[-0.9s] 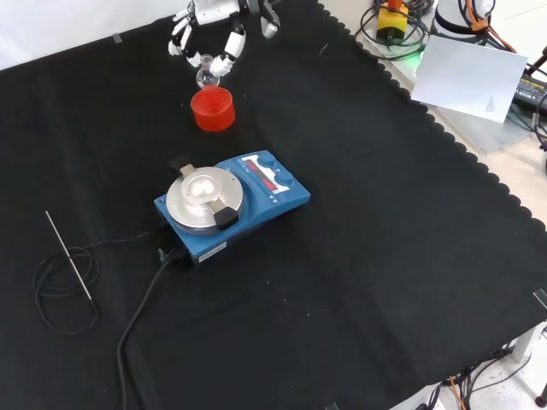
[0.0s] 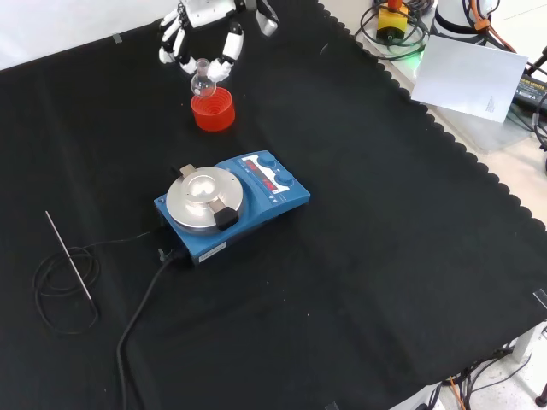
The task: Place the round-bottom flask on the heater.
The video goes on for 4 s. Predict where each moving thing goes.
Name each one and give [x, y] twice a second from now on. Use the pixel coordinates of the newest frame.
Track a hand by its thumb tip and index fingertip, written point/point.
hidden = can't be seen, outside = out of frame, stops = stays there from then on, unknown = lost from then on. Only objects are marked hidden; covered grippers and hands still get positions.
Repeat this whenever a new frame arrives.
clear round-bottom flask: [203, 81] [191, 102] [189, 136] [195, 160] [200, 172] [201, 178] [199, 180] stops
white robot hand: [211, 77]/[192, 71] [199, 97]/[179, 92] [197, 130]/[178, 128] [204, 153]/[183, 154] [208, 163]/[187, 165] [209, 168]/[188, 171] [208, 171]/[186, 173] [212, 173]/[179, 178] [215, 168]/[166, 173]

